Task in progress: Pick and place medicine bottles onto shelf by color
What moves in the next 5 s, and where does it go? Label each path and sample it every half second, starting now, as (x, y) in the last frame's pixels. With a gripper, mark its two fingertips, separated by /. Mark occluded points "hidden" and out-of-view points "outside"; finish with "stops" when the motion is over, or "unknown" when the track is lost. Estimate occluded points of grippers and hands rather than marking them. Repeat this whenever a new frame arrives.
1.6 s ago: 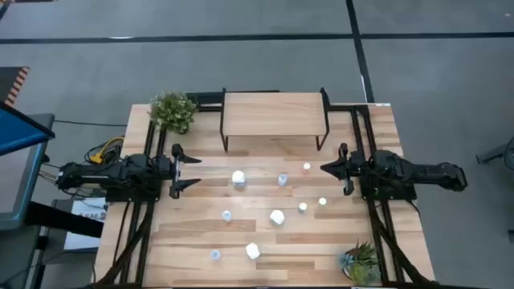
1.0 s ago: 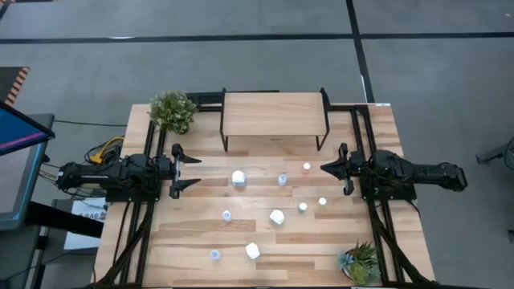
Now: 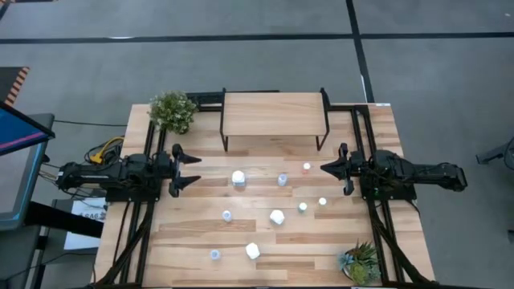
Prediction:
robot's left gripper: (202, 161)/(202, 177) (201, 154)/(201, 167) (198, 150)/(198, 160) (195, 144)/(198, 153) (188, 141)/(185, 153) (186, 139)/(182, 151) (203, 161)/(198, 179) (212, 195)/(206, 215) (210, 216)/(205, 236) (206, 232)/(203, 252) (210, 240)/(208, 258)
robot's right gripper: (321, 168)/(321, 166) (321, 167)/(321, 166) (322, 165)/(322, 163) (325, 162)/(325, 161) (334, 162)/(330, 156) (338, 159)/(332, 154) (363, 153)/(357, 148) (344, 162)/(345, 158) (346, 187)/(348, 182) (341, 207)/(344, 193) (340, 208)/(343, 194)

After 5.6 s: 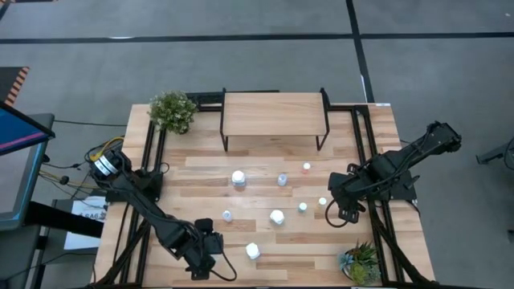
pale blue medicine bottle: (215, 255) (215, 255) (215, 255) hidden (238, 196) (243, 149) hidden hidden hidden hidden hidden
robot's left gripper: (216, 243)/(215, 262) (216, 242)/(215, 260) (218, 249)/(217, 260) (218, 248)/(218, 254) (234, 210)/(233, 217) (240, 138)/(240, 145) (232, 102)/(233, 108) (234, 96)/(236, 102) (236, 99)/(239, 104) (237, 101)/(240, 107) (235, 99)/(239, 109)
robot's right gripper: (340, 208)/(343, 194) (341, 207)/(343, 194) (340, 207)/(343, 193) (340, 207)/(343, 193) (340, 207)/(343, 194) (339, 207)/(344, 194) (335, 202)/(342, 190) (331, 195)/(339, 185) stops

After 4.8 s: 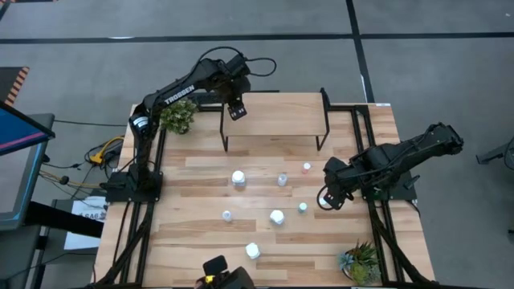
robot's left gripper: (235, 101)/(239, 109) (241, 91)/(245, 102) (238, 109)/(241, 122) (226, 138)/(227, 153) (208, 163)/(208, 176) stops
robot's right gripper: (331, 195)/(339, 184) (331, 195)/(339, 184) (334, 199)/(339, 186) (344, 204)/(351, 192) (336, 211)/(343, 200) (329, 206)/(333, 194) (324, 207)/(325, 194) (319, 209)/(320, 196) (319, 208)/(319, 199) (315, 202)/(316, 196) (298, 149)/(300, 144)

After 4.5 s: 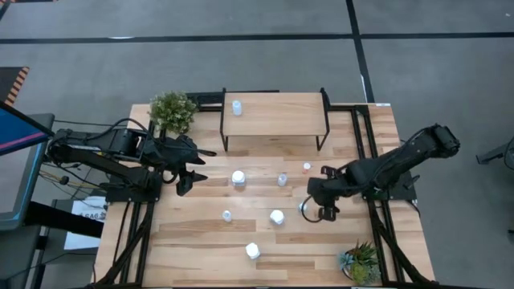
robot's right gripper: (315, 202)/(316, 196) (298, 149)/(300, 144) (301, 115)/(304, 110) (304, 112)/(307, 108) (303, 113)/(308, 105) (308, 103)/(315, 95) (331, 128)/(337, 119) (325, 163)/(329, 153) (315, 176)/(317, 165) (310, 174)/(312, 164) (307, 171)/(308, 160)

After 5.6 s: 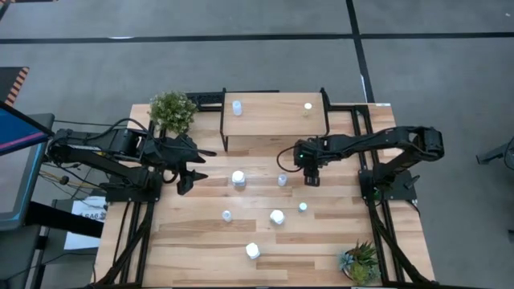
robot's right gripper: (304, 173)/(305, 162) (304, 171)/(304, 164) (304, 165)/(305, 159) (306, 136)/(307, 131) (312, 118)/(314, 113) (315, 112)/(317, 107) (316, 110)/(318, 105) (315, 112)/(319, 103) (315, 106)/(320, 97) (326, 129)/(330, 120) (331, 180)/(334, 171)

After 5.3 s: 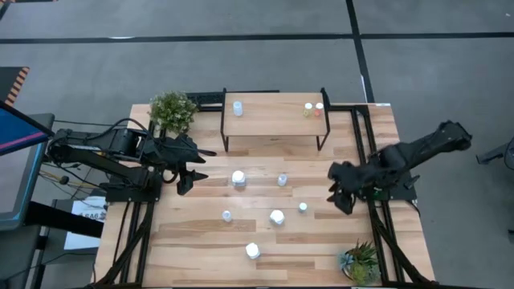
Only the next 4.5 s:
robot's right gripper: (327, 201)/(330, 191) (321, 216)/(323, 206) (307, 216)/(310, 205) (302, 212)/(304, 201) (299, 213)/(300, 202) (298, 212)/(299, 202) (298, 208)/(298, 203) (298, 168)/(301, 163) (305, 130)/(309, 126) (304, 122)/(308, 118)

